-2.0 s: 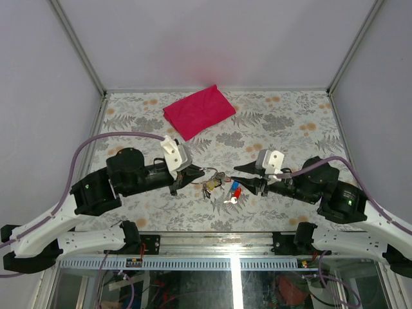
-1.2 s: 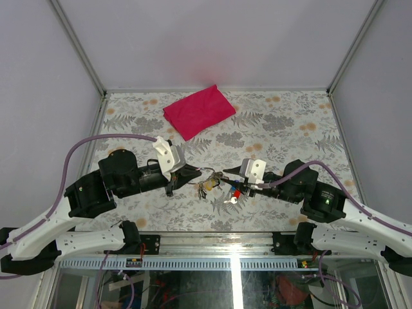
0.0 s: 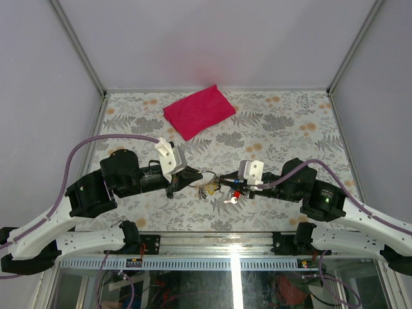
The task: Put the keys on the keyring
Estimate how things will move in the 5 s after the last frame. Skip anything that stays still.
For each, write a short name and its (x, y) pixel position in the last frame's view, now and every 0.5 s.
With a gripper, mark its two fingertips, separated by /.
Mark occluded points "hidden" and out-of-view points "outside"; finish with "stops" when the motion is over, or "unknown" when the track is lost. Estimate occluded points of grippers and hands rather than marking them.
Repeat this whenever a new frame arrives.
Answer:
large keyring with tagged keys: (207, 183) (207, 184) (208, 185) (209, 185) (209, 185) (209, 185) (210, 185) (210, 185) (211, 184) (213, 184) (215, 186)
robot's left gripper: (203, 174)/(203, 175) (203, 174)/(204, 175) (203, 174)/(204, 175) (204, 174)/(204, 175) (204, 174)/(205, 175) (205, 174)/(206, 175) (206, 174)/(207, 175) (207, 175)/(207, 175) (209, 174)/(209, 174) (212, 173)/(212, 174) (215, 174)/(215, 175)
robot's right gripper: (219, 180)/(220, 177) (222, 180)/(223, 176) (222, 179)/(224, 174) (221, 179)/(222, 173) (221, 176)/(222, 173) (221, 176)/(222, 172) (220, 176)/(221, 172) (220, 174)/(222, 169) (220, 174)/(223, 168) (224, 176)/(227, 168) (226, 177)/(230, 168)

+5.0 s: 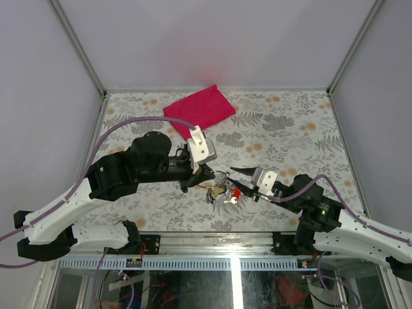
robot's right gripper: (226, 176)/(230, 168) (231, 181)/(235, 171) (229, 188)/(232, 178) (225, 189)/(228, 181) (225, 187)/(227, 182) (225, 185)/(226, 182) (225, 183)/(227, 180) (225, 184)/(226, 180) (223, 181)/(225, 177) (224, 180)/(227, 174) (226, 178)/(230, 171)

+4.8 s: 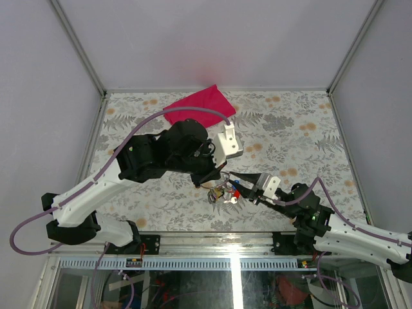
robot's right gripper: (226, 178)/(229, 172) (225, 179)/(230, 171) (223, 182)/(227, 175) (228, 180)/(228, 179) (231, 182)/(232, 178) (229, 184)/(232, 176) (231, 184)/(234, 176) (231, 186)/(235, 177) (229, 186)/(232, 178) stops

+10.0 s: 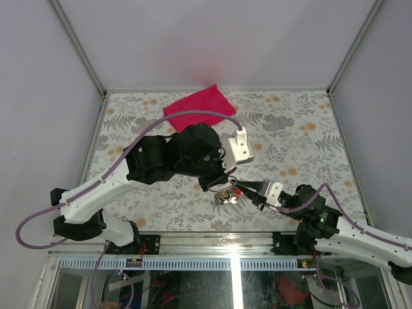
large keyring with tagged keys: (224, 191) (227, 192) (227, 192) (224, 192) (224, 191) (224, 191) (227, 191) (232, 191) (236, 190) (239, 191) (236, 200)
robot's left gripper: (227, 178)/(227, 179) (228, 177)/(228, 178) (227, 177)/(227, 178) (226, 178)/(226, 179) (226, 177)/(226, 178) (226, 177)/(226, 178) (227, 176)/(228, 176) (229, 175)/(230, 178) (220, 175)/(223, 183) (216, 172)/(219, 181) (211, 172)/(220, 187)
robot's right gripper: (231, 180)/(231, 180) (237, 183)/(237, 183) (237, 183)/(237, 183) (231, 182)/(232, 180) (230, 183)/(232, 179) (229, 182)/(230, 180) (234, 181)/(234, 181) (240, 183)/(240, 183) (244, 183)/(244, 183) (249, 177)/(249, 177) (247, 189)/(247, 189)

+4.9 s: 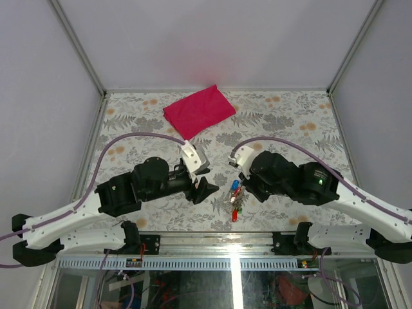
large keyring with tagged keys: (237, 200) (229, 200) (228, 197) (233, 196) (228, 196) (225, 197) (226, 196) (226, 196) (226, 195) (226, 193) (226, 191)
robot's left gripper: (211, 171)/(219, 186) (217, 168)/(226, 186) (218, 169)/(226, 188) (223, 172)/(231, 191) (222, 171)/(230, 190) (224, 172)/(231, 188) (225, 170)/(232, 184) (229, 175)/(233, 185) (233, 183)/(234, 184) (232, 181)/(232, 182) (229, 175)/(229, 176)
robot's right gripper: (247, 188)/(247, 188) (239, 191)/(239, 191) (238, 188)/(238, 188) (237, 190)/(237, 190) (236, 189)/(236, 189) (235, 190)/(235, 190) (234, 191)/(234, 191) (235, 193)/(235, 193) (235, 190)/(236, 190) (232, 182)/(235, 180) (240, 175)/(245, 170)

